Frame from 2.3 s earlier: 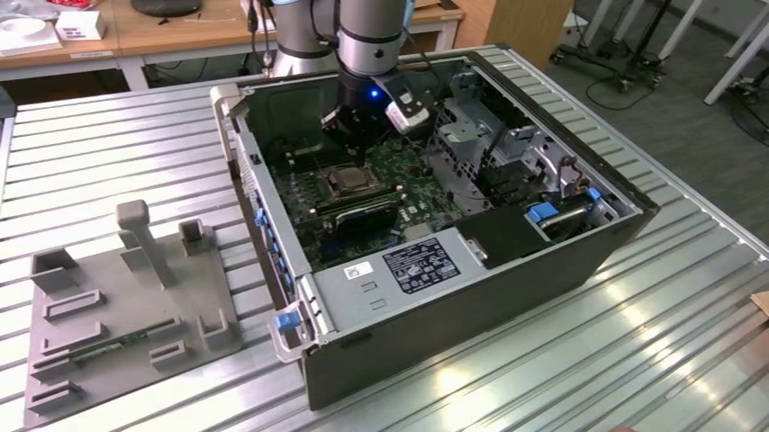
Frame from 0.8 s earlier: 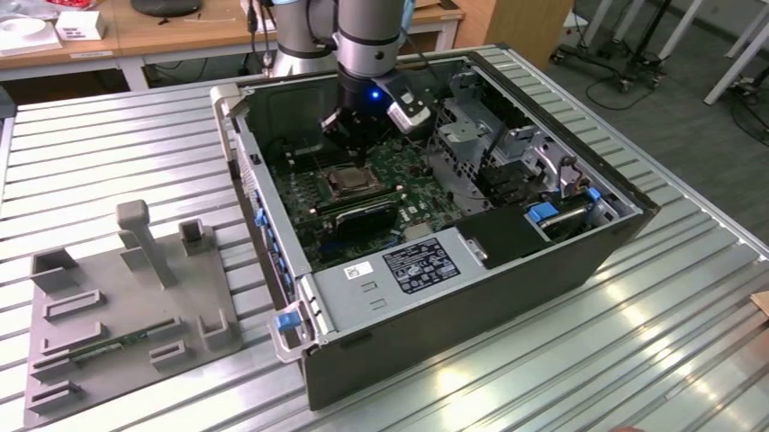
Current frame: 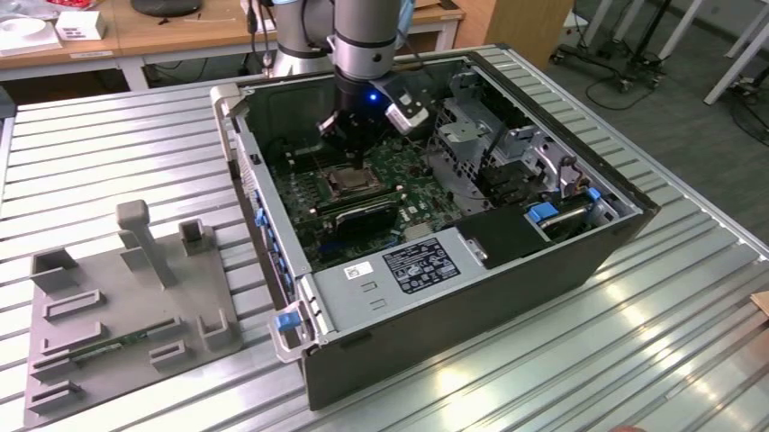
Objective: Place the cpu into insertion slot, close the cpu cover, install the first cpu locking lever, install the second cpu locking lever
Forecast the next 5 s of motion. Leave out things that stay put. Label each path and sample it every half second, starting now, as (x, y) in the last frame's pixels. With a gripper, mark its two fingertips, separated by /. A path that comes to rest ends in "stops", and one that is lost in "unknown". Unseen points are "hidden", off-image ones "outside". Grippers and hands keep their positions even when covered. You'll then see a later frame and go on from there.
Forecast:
gripper: (358, 164)/(357, 164) (356, 165)/(356, 165) (356, 166)/(356, 166) (352, 167)/(352, 167) (349, 169)/(349, 169) (346, 170)/(346, 170) (346, 170)/(346, 170) (344, 171)/(344, 171) stops

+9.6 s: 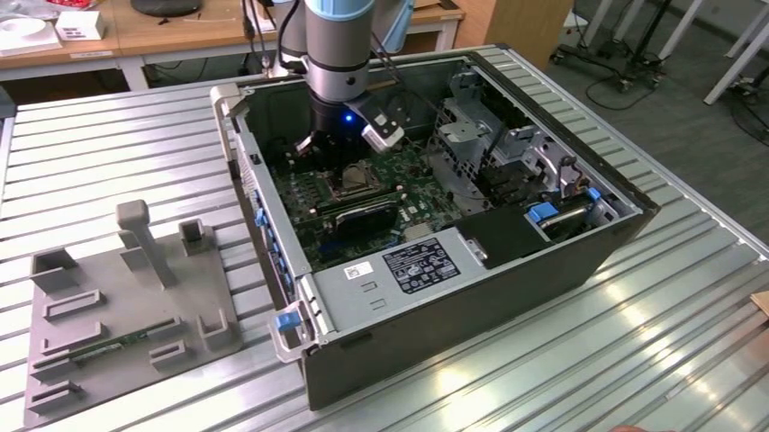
gripper: (338, 181)/(338, 181) (338, 181)/(337, 181) (338, 181)/(337, 181) (338, 181)/(338, 181) (338, 178)/(338, 178) (338, 175)/(338, 175) (338, 171)/(338, 171) (338, 169)/(338, 170) (339, 169)/(339, 169) (342, 168)/(342, 168) (348, 167)/(348, 167)

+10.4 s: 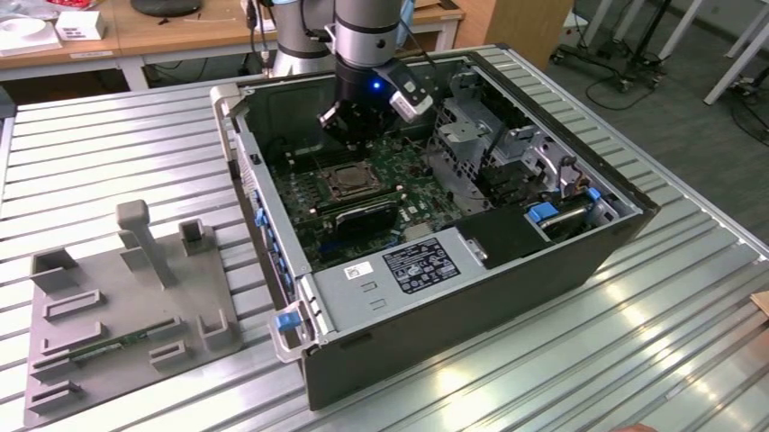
gripper: (359, 157)/(358, 157) (359, 156)/(359, 156) (359, 156)/(359, 156) (358, 156)/(358, 156) (356, 157)/(356, 157) (353, 158)/(353, 158) (351, 158)/(350, 158) (349, 158)/(349, 158) (348, 158)/(348, 158) stops

